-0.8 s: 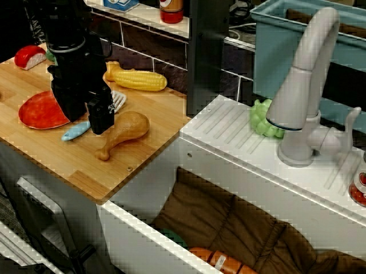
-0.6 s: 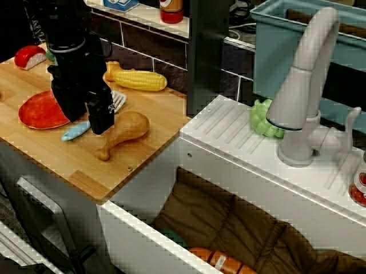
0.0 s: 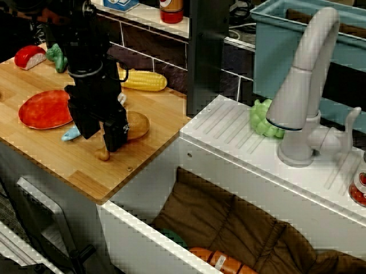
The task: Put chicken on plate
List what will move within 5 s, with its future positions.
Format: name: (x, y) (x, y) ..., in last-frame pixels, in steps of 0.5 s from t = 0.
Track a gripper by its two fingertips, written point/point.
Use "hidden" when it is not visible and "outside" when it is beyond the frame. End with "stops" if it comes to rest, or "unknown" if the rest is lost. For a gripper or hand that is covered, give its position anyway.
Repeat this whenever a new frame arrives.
brown toy chicken drumstick: (125, 132) (125, 132) (125, 132) (125, 132) (125, 133) (118, 141) (102, 145) (86, 127) (76, 100) (56, 87) (21, 114)
red plate: (51, 109) (51, 109) (51, 109) (51, 109) (51, 109) (51, 109) (51, 109) (51, 109) (51, 109) (50, 109) (42, 109)
black robot gripper: (88, 136)/(114, 150) (90, 142)/(116, 156) (95, 146)/(122, 162) (100, 142)/(128, 158) (96, 142)/(123, 158) (86, 153)/(107, 167) (69, 160)/(84, 172) (57, 139)/(72, 149) (52, 109)/(68, 117) (36, 95)/(51, 102) (0, 128)/(9, 137)

